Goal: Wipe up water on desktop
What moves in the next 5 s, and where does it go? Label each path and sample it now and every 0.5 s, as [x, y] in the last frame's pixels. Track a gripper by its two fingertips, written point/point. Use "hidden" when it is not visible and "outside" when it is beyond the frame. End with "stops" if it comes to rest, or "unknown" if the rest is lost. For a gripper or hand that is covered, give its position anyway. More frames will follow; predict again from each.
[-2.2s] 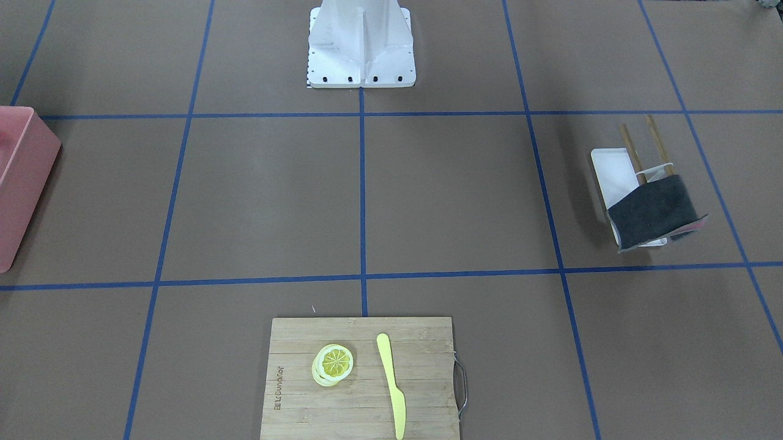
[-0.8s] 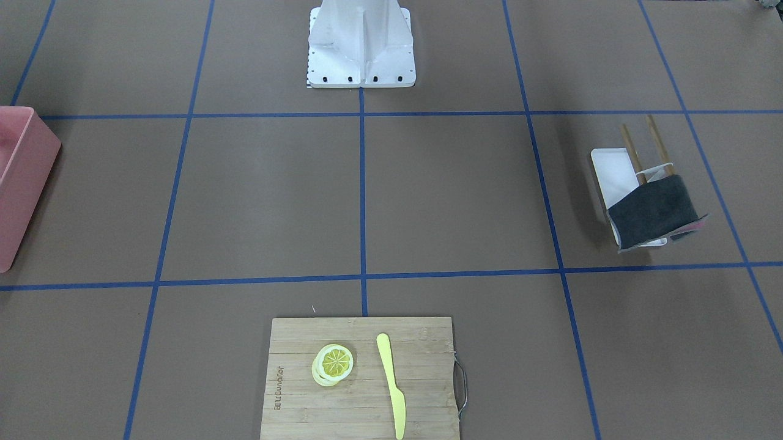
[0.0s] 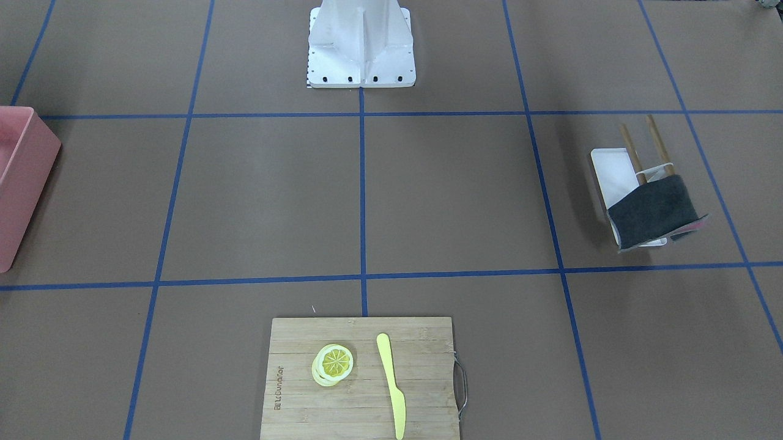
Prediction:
robot's left gripper: outside outside outside outside outside/[763, 190] [731, 195]/[699, 196] [705, 194]/[676, 194] [689, 196]/[673, 195] [686, 195]/[677, 195] [684, 194]/[683, 194] [705, 190]/[705, 190]

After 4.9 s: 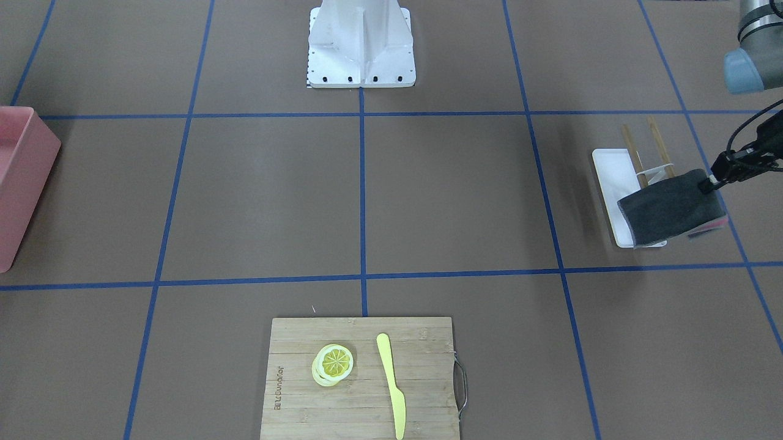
dark grey cloth: [672, 208] [634, 214] [595, 221] [557, 227] [487, 211] [415, 195] [368, 184] [345, 177] [339, 178] [325, 187] [293, 198]
robot's left gripper: [701, 191]/[701, 191] [727, 185]/[726, 185] [703, 200]/[702, 200] [576, 208]/[576, 208] [446, 193]/[445, 194] [385, 166]/[384, 166] [351, 153]/[350, 153] [337, 153]/[336, 154] [339, 158]/[338, 158] [340, 161]/[339, 161] [354, 159]/[331, 165]
robot's right gripper: outside outside outside [61, 174]/[5, 207] [189, 167]/[140, 205] [288, 152]/[249, 189] [325, 142]/[291, 177] [334, 137]/[302, 172] [335, 145]/[316, 165] [330, 156]/[329, 156] [330, 155]/[329, 155]

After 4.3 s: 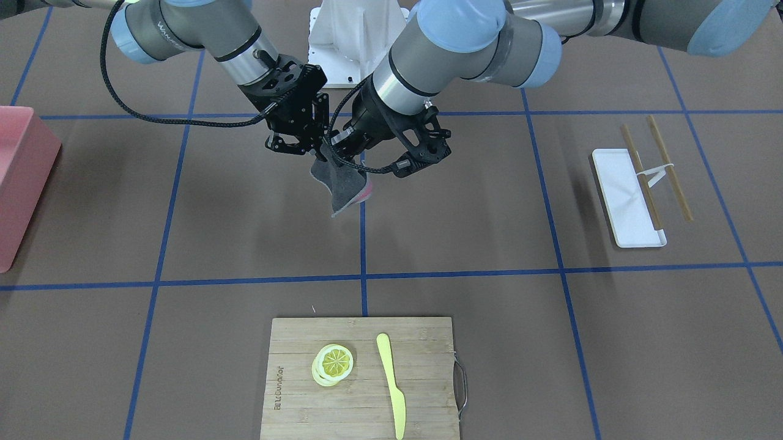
dark grey cloth: [341, 181] [309, 193] [276, 204] [244, 216] [203, 220] [167, 222] [219, 195] [270, 168] [265, 179] [224, 211] [200, 221]
robot's left gripper: [340, 160]/[339, 160] [342, 161]/[339, 162] [373, 157]/[332, 165] [441, 158]/[399, 161] [512, 172]/[473, 178] [574, 168]/[531, 174] [601, 172]/[558, 179] [615, 173]/[573, 182] [622, 177]/[580, 186] stops
robot's right gripper: [331, 153]/[326, 159] [330, 155]/[329, 156] [317, 156]/[316, 157] [236, 179]/[236, 180] [161, 187]/[160, 188] [179, 181]/[178, 182] [239, 157]/[238, 158] [296, 124]/[295, 124] [290, 151]/[290, 151] [236, 192]/[235, 192] [188, 207]/[187, 207]

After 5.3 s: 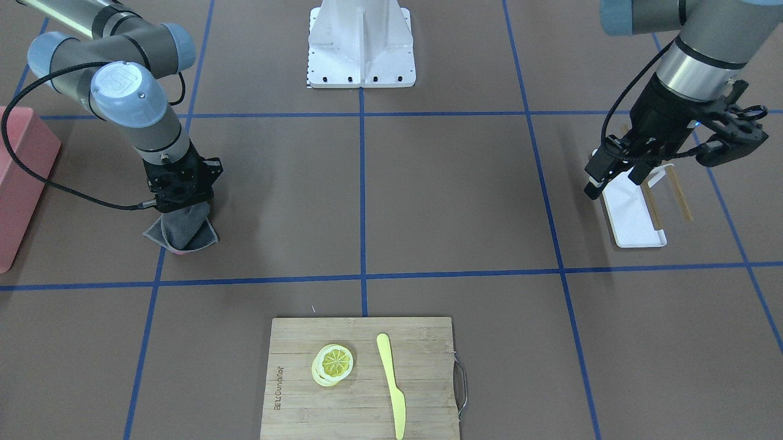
dark grey cloth: [182, 227] [237, 185] [237, 194] [231, 208] [226, 222] [161, 250] [89, 280] hidden hidden hidden hidden
robot's left gripper: [632, 183]/[591, 195] [660, 188]/[621, 203] [738, 183]/[689, 190] [768, 180]/[715, 186] [772, 180]/[719, 186] [772, 180]/[720, 186] [777, 178]/[724, 185] [782, 174]/[732, 181] stops
robot's right gripper: [206, 191]/[205, 191] [254, 151]/[253, 151] [282, 123]/[282, 123] [285, 161]/[284, 161] [249, 213]/[248, 213] [185, 246]/[184, 246] [75, 244]/[74, 244] outside outside outside outside

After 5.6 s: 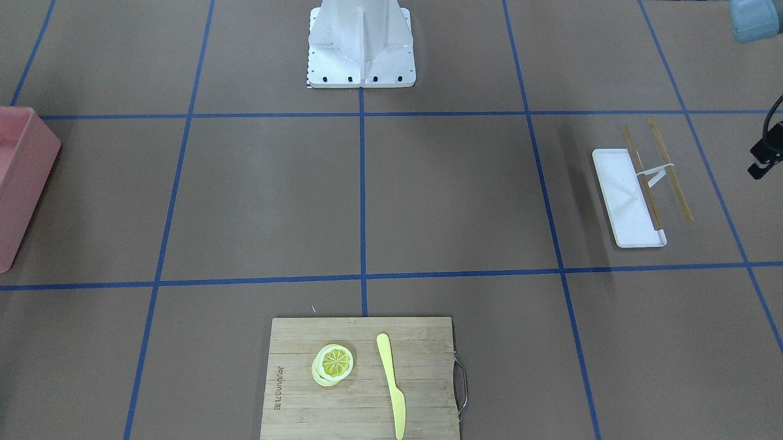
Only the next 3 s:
robot's left gripper: outside/[753, 176] outside outside outside outside outside outside

